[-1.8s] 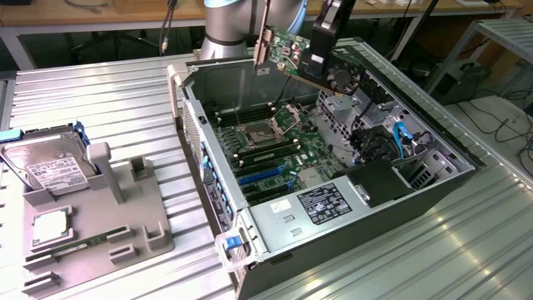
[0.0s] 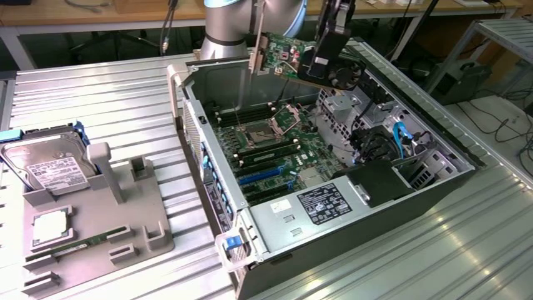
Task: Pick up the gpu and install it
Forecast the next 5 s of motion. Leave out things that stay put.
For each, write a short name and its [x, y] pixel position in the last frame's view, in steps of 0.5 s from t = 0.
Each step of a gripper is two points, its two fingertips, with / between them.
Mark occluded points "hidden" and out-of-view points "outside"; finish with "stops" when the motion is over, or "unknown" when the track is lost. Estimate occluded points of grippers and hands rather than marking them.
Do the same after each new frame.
graphics card with black fan: [307, 61] [307, 62] [306, 63] [306, 64] [305, 66] [305, 68] [305, 70] [305, 72] [304, 74] [304, 77] [303, 81]
gripper: [315, 67]/[315, 73] [315, 67]/[316, 74] [314, 67]/[316, 74] [313, 67]/[317, 74] [313, 67]/[317, 75] [312, 68]/[317, 75] [313, 70]/[318, 77] [312, 74]/[317, 81] [310, 78]/[315, 86] [310, 80]/[316, 87] [309, 83]/[315, 90]

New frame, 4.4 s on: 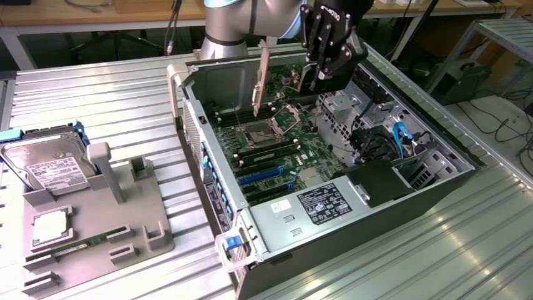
graphics card with black fan: [304, 77] [303, 80] [301, 85] [298, 91] [296, 96] [293, 101] [291, 106] [288, 109] [286, 112] [284, 115] [281, 119]
gripper: [310, 80]/[316, 87] [310, 82]/[315, 89] [308, 86]/[314, 93] [307, 91]/[312, 98] [305, 96]/[310, 103] [302, 102]/[307, 109] [299, 107]/[303, 114] [293, 110]/[298, 117] [291, 112]/[295, 119] [289, 114]/[293, 121] [286, 117]/[290, 124]

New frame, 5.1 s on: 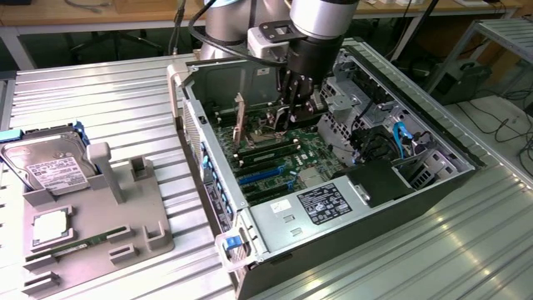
graphics card with black fan: [281, 120] [281, 124] [281, 127] [281, 132] [279, 135] [278, 137] [278, 139] [273, 143] [269, 148] [267, 152] [266, 156]
gripper: [286, 117]/[290, 125] [285, 122]/[289, 129] [285, 125]/[289, 132] [284, 129]/[289, 136] [282, 132]/[286, 139] [282, 135]/[286, 142] [282, 138]/[286, 145] [279, 141]/[283, 148] [276, 144]/[280, 152] [273, 150]/[277, 157] [272, 152]/[276, 160]

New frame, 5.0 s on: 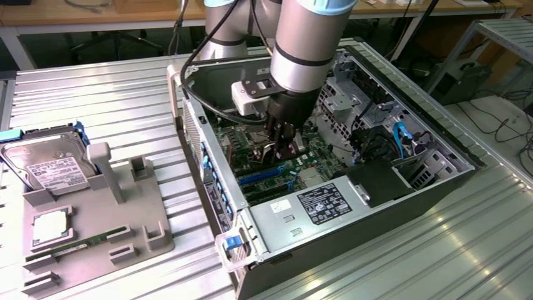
graphics card with black fan: [266, 156] [265, 158] [264, 160] [263, 161] [262, 163] stops
gripper: [272, 152]/[276, 160] [271, 156]/[275, 164] [270, 159]/[274, 166] [269, 159]/[273, 166] [268, 160]/[272, 168] [268, 161]/[272, 168] stops

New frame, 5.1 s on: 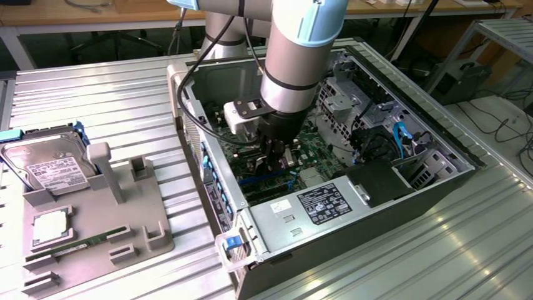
gripper: [265, 164]/[269, 171] [265, 164]/[269, 171] [265, 164]/[269, 171] [265, 164]/[268, 171] [264, 166]/[268, 173] [264, 166]/[267, 174] [263, 167]/[267, 174] [263, 168]/[266, 175] [263, 168]/[266, 175] [263, 161]/[268, 171] [265, 153]/[271, 163]

